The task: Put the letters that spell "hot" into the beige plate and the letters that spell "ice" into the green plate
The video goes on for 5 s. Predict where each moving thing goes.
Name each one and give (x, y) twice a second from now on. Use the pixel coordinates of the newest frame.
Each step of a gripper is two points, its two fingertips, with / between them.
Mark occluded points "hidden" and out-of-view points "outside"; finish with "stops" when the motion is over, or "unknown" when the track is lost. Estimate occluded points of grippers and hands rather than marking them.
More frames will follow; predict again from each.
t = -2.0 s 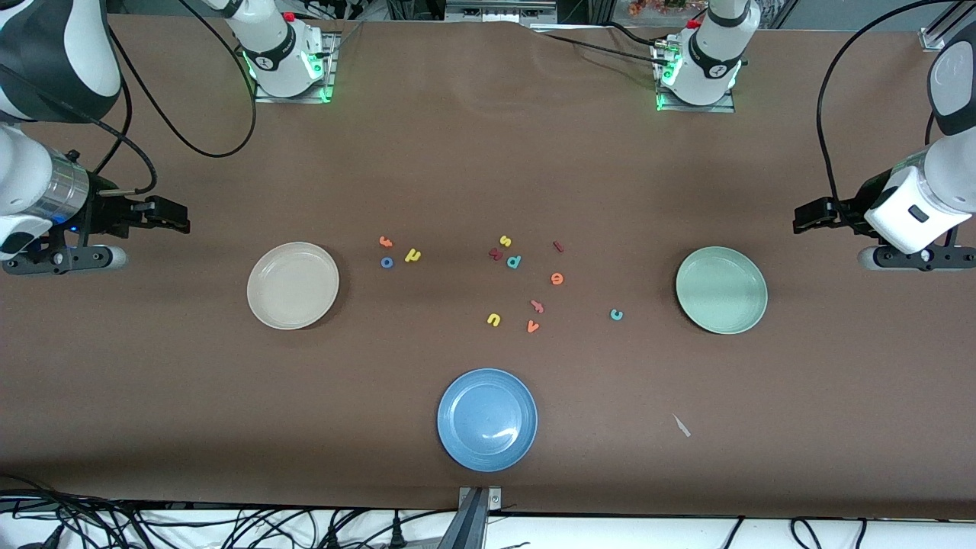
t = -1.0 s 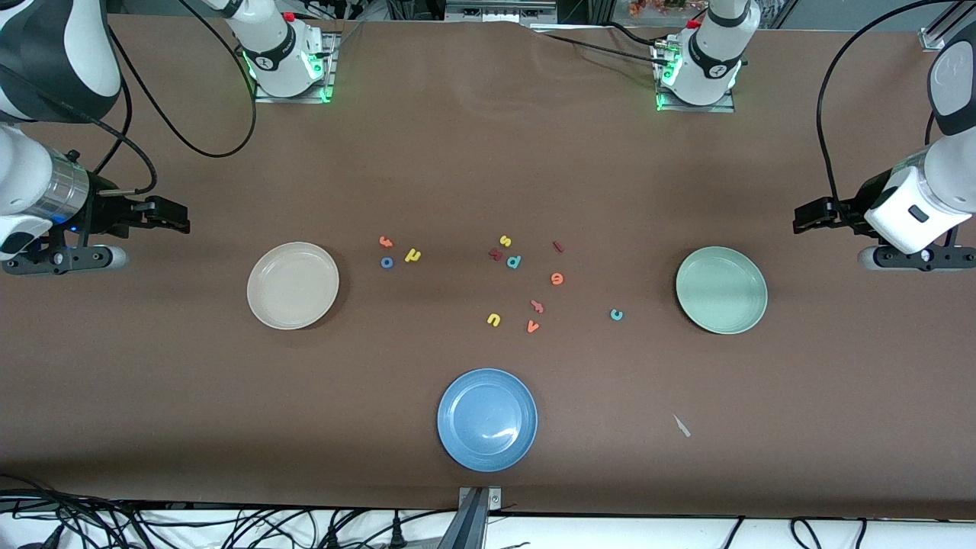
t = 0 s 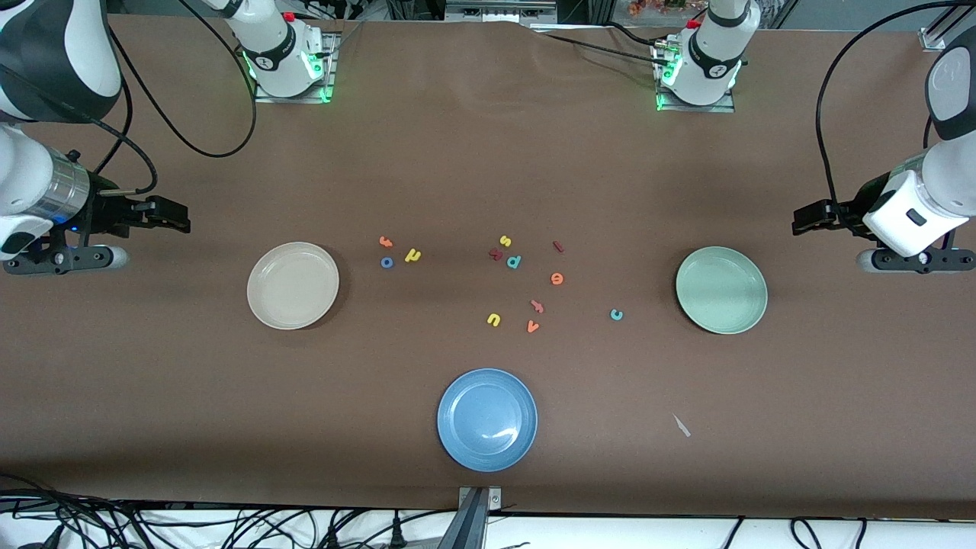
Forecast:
robot's left gripper: (796, 229)/(850, 230) (756, 239)/(808, 236) (679, 274)/(726, 260) (632, 318)/(672, 302) (616, 327)/(649, 314) (600, 320)/(629, 308) (604, 319)/(620, 312) (608, 318)/(617, 314) (637, 307)/(648, 303) (710, 277)/(722, 275) (710, 278)/(721, 277)
robot's right gripper: (131, 232)/(186, 227) (130, 232)/(186, 227) (126, 232)/(181, 228) (163, 243)/(216, 237) (271, 265)/(319, 265) (342, 273)/(384, 273) (358, 247)/(396, 248) (362, 238)/(399, 241) (370, 237)/(405, 239) (374, 239)/(401, 239) (382, 240)/(396, 240)

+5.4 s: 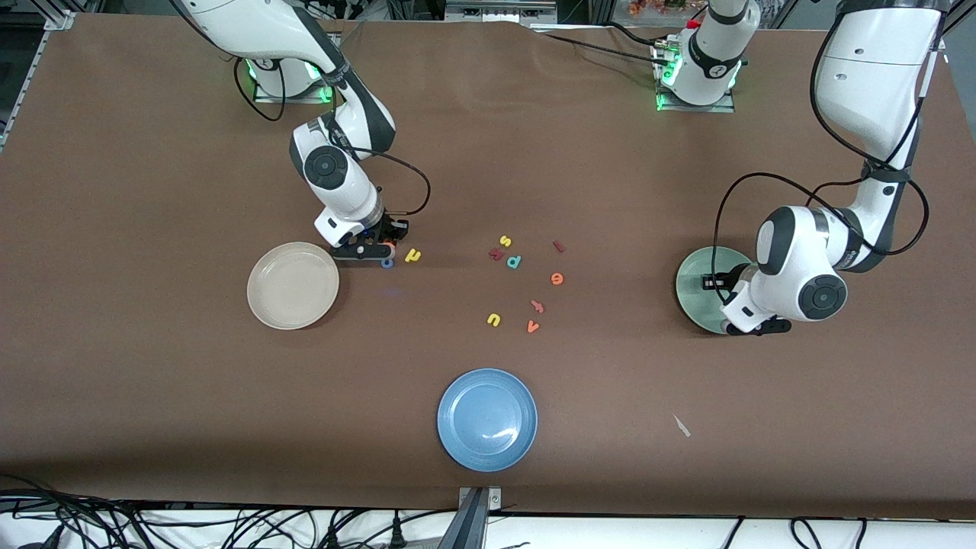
orange letter t: (389, 244) (361, 249) (299, 256) (306, 263) (316, 265) stops
robot's left gripper: (705, 278)/(725, 277) (692, 274)/(734, 270) (617, 273)/(656, 259) (550, 282)/(584, 265) (546, 287)/(576, 272) (544, 283)/(569, 272) (551, 281)/(563, 275) (553, 282)/(562, 278) (598, 286)/(608, 282) (684, 275)/(695, 273) (698, 275)/(710, 274)
robot's right gripper: (384, 240)/(394, 240) (356, 245)/(366, 245) (292, 253)/(303, 251) (286, 253)/(305, 250) (292, 253)/(323, 250) (367, 248)/(397, 250) (372, 254)/(401, 257) (371, 259)/(398, 261) (382, 263)/(394, 264) (360, 263)/(372, 263) (286, 267)/(309, 266)

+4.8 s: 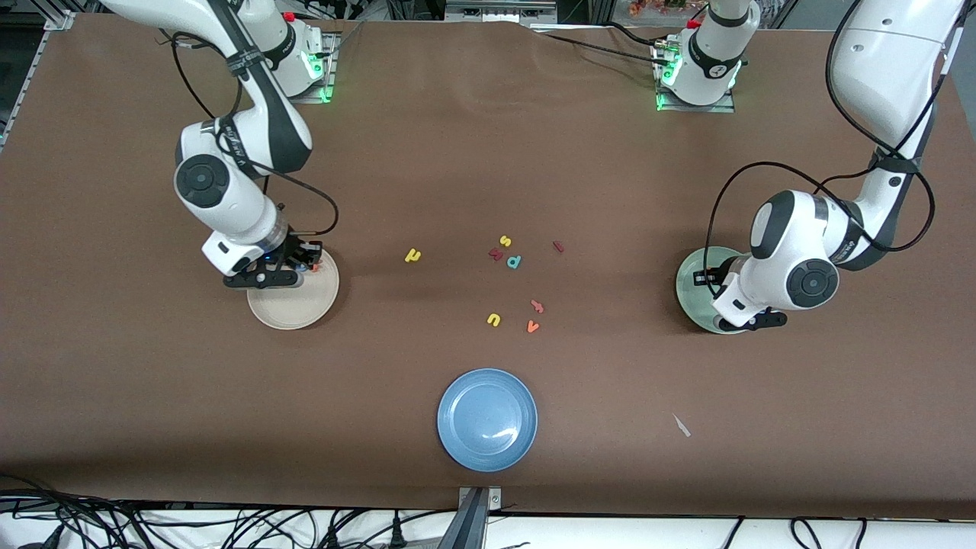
yellow letter h: (413, 255) (413, 255) (413, 255) (413, 255) (413, 255) (396, 259) (364, 265) (290, 282) (273, 290) stops
robot's left gripper: (703, 274)/(714, 273) (690, 277)/(714, 275) (624, 266)/(664, 255) (557, 259)/(590, 238) (552, 256)/(579, 235) (549, 254)/(568, 237) (552, 249)/(558, 244) (562, 256)/(564, 254) (647, 264)/(650, 263) (734, 270)/(737, 269) (734, 277)/(747, 276)
robot's right gripper: (297, 266)/(311, 265) (288, 266)/(324, 265) (368, 250)/(401, 257) (398, 250)/(428, 258) (403, 253)/(427, 260) (409, 255)/(423, 259) (360, 263)/(371, 265) (276, 274)/(293, 274) (228, 257)/(276, 260) (158, 207)/(213, 212) (151, 201)/(206, 206)

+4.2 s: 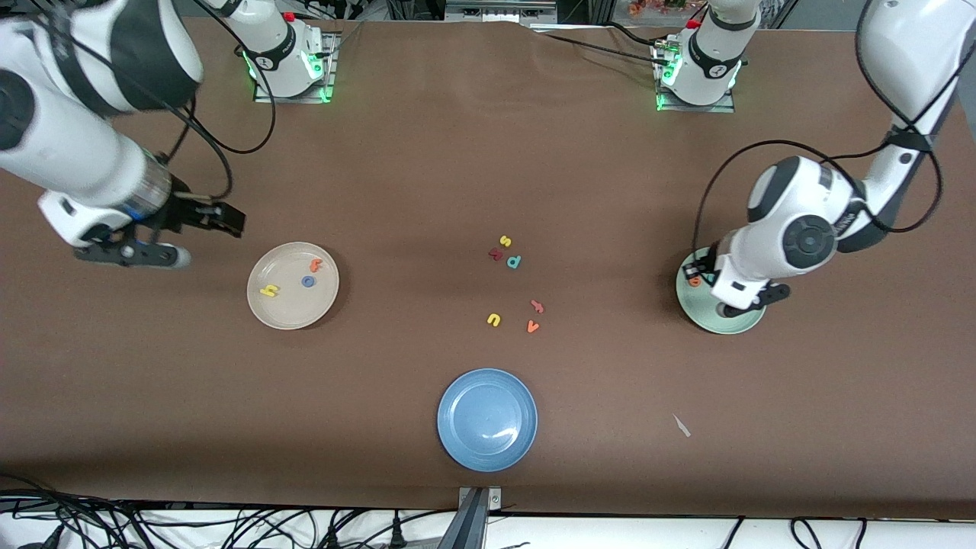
robot's left gripper: (695, 267)/(698, 265) (742, 273)/(746, 273) (733, 284)/(760, 281) (744, 290)/(789, 286) (746, 292)/(793, 288) (746, 292)/(793, 288) (746, 292)/(793, 288) (746, 292)/(793, 288) (752, 293)/(800, 289) (794, 269)/(850, 269) (808, 265)/(866, 264)
robot's right gripper: (184, 229)/(238, 233) (149, 201)/(204, 207) (154, 203)/(208, 208) (158, 207)/(212, 212) (170, 208)/(224, 212) stops

